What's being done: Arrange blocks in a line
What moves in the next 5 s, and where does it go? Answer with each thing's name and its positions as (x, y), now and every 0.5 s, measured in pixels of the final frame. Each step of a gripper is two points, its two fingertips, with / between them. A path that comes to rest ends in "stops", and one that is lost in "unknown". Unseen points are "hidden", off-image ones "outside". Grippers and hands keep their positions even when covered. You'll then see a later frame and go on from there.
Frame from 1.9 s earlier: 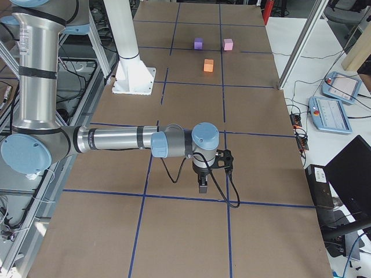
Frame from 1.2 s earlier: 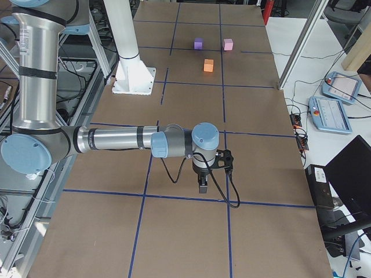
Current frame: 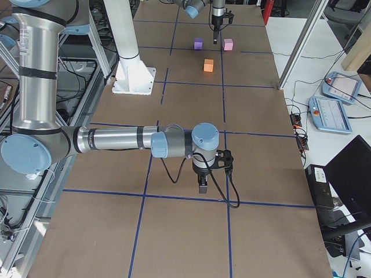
orange block: (209, 65) (209, 65) (209, 65) (209, 65) (209, 64) (211, 56) (213, 48) (214, 42) stops
right gripper: (215, 44)/(215, 39) (214, 51)/(214, 47) (213, 59)/(213, 54) (211, 65)/(211, 60) (210, 65)/(210, 60) (211, 57)/(211, 53) (213, 49)/(213, 45) (214, 44)/(214, 40) stops

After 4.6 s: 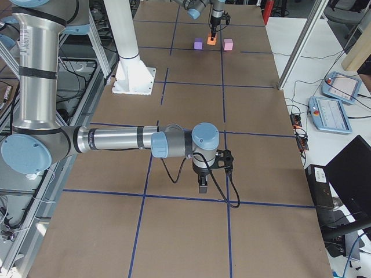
right gripper: (212, 41)/(212, 37) (212, 42)/(212, 38) (212, 44)/(212, 40) (212, 45)/(212, 41) (214, 41)/(214, 36) (221, 24)/(221, 20) (226, 9)/(226, 5) outside outside outside outside

